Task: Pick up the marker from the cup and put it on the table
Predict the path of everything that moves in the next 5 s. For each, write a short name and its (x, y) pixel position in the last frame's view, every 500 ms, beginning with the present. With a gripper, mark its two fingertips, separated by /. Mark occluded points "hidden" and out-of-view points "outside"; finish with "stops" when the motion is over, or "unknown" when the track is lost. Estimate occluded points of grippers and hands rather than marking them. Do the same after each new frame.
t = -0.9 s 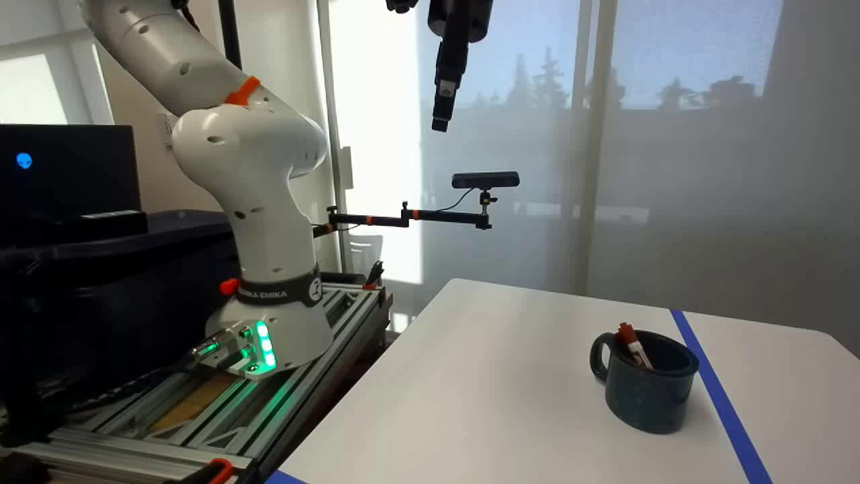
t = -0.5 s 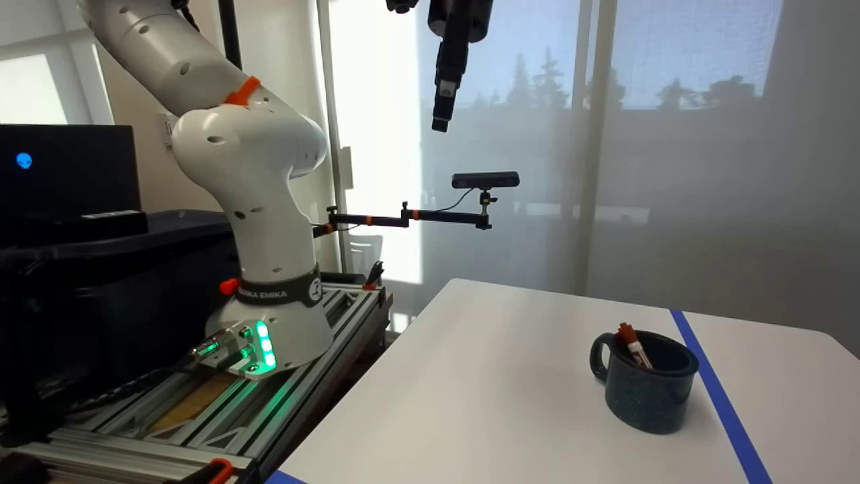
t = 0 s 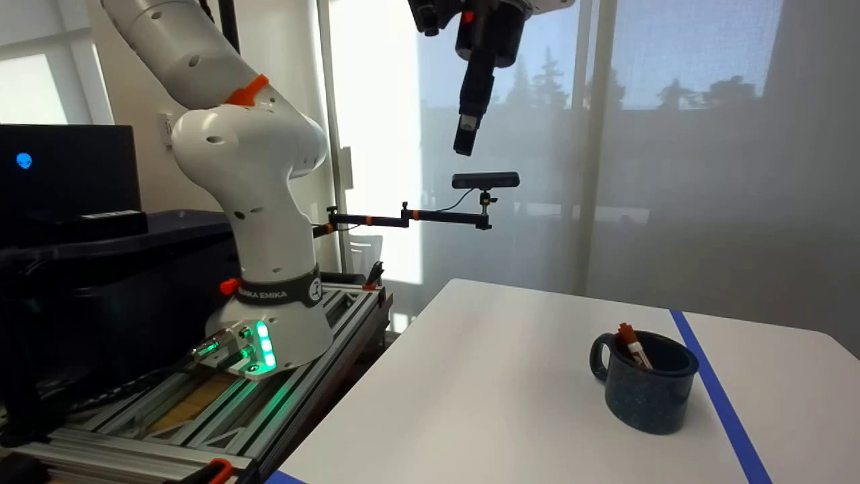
gripper: (462, 152)/(462, 156) (505, 205)/(515, 187) (548, 233)/(568, 205) (581, 271)/(611, 245) (589, 298)/(623, 276) (586, 302)/(621, 281) (592, 312)/(632, 295) (612, 330)/(644, 318) (631, 339)/(663, 328) (629, 349)/(655, 341) (627, 353)/(647, 347)

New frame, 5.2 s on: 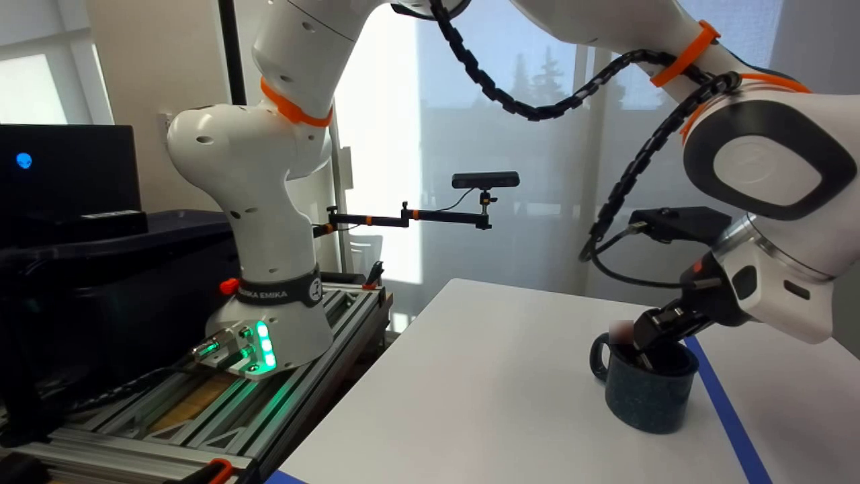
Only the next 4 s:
brown and white Expo marker: (646, 363) (646, 355) (624, 313) (587, 322) (588, 395) (576, 427) stops
gripper: (627, 355)/(645, 350) (631, 350)/(639, 348) (608, 297)/(616, 293) (564, 309)/(573, 306) (570, 376)/(582, 373) (554, 408)/(567, 405) (534, 400)/(562, 386) (571, 355)/(589, 333) (544, 304)/(550, 283)

